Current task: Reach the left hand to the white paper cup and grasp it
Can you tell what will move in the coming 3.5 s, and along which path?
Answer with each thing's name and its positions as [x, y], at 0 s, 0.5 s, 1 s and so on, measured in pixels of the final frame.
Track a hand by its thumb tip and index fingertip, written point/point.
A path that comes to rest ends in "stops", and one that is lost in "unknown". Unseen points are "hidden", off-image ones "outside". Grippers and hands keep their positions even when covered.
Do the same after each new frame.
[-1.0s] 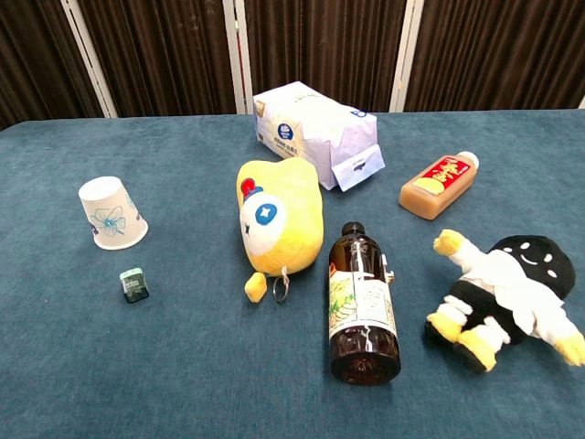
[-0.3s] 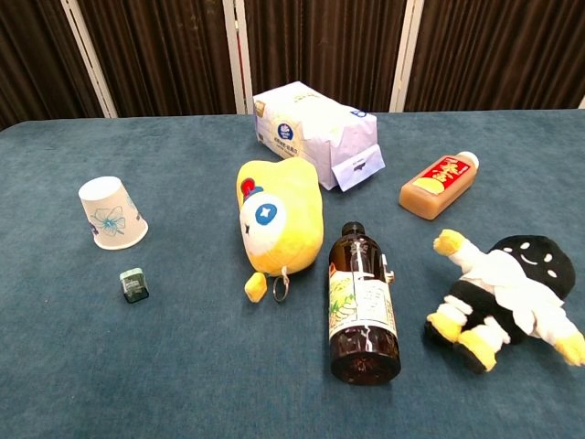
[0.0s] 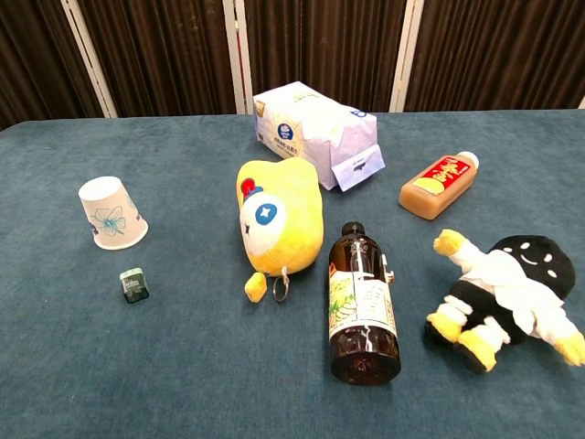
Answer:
white paper cup with blue flower: [112, 214] [112, 214] [112, 214] [112, 211] [118, 204] [121, 226] [114, 263] [122, 274]
left robot hand: outside [57, 196]/[82, 112] [90, 208]/[109, 147] [96, 208]/[103, 172] [99, 198]/[107, 165] [98, 218]/[111, 182] [85, 263]/[113, 209] [84, 291]/[131, 203]

